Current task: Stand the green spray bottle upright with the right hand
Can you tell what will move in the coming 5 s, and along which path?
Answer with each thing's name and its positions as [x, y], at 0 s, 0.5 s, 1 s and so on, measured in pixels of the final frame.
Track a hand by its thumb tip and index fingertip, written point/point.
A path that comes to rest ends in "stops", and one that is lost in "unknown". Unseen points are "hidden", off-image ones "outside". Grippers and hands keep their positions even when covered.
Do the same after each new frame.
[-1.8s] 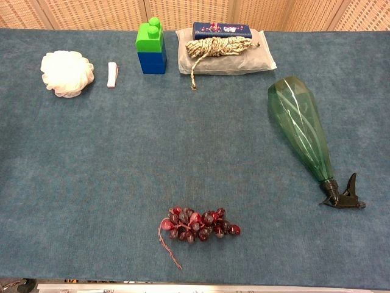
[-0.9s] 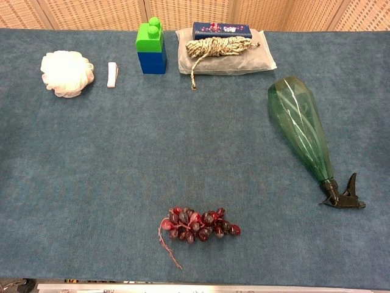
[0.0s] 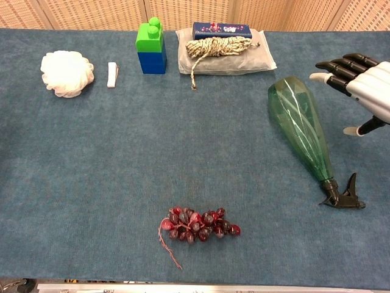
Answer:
green spray bottle: [308, 137] [308, 137] [297, 138] [292, 139] [293, 139] [293, 139] [292, 140] [287, 142] [283, 144] stops
right robot hand: [344, 131]/[310, 77] [325, 135]/[286, 86] [313, 138]/[274, 92] [310, 146]/[268, 98] [319, 152]/[274, 106] [322, 158]/[276, 116] [317, 164]/[269, 126] [305, 168]/[258, 129] [293, 173]/[244, 133] [300, 168]/[250, 129] [302, 156]/[247, 124]

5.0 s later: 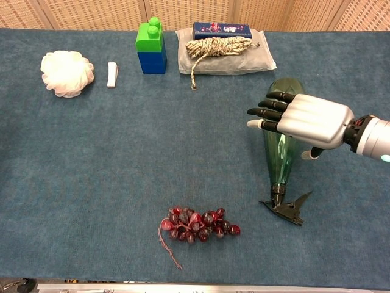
green spray bottle: [284, 144] [284, 144] [284, 144] [288, 144] [282, 137] [279, 124] [288, 105] [309, 94] [321, 95] stops
right robot hand: [302, 156]/[247, 124] [309, 155]/[253, 134] [302, 156]/[255, 138] [300, 154]/[263, 140] [293, 147]/[264, 123] [285, 138]/[266, 104] [289, 127]/[277, 88] [305, 119]/[296, 82] [314, 119]/[305, 84] [314, 122]/[304, 88] [315, 124]/[306, 78]

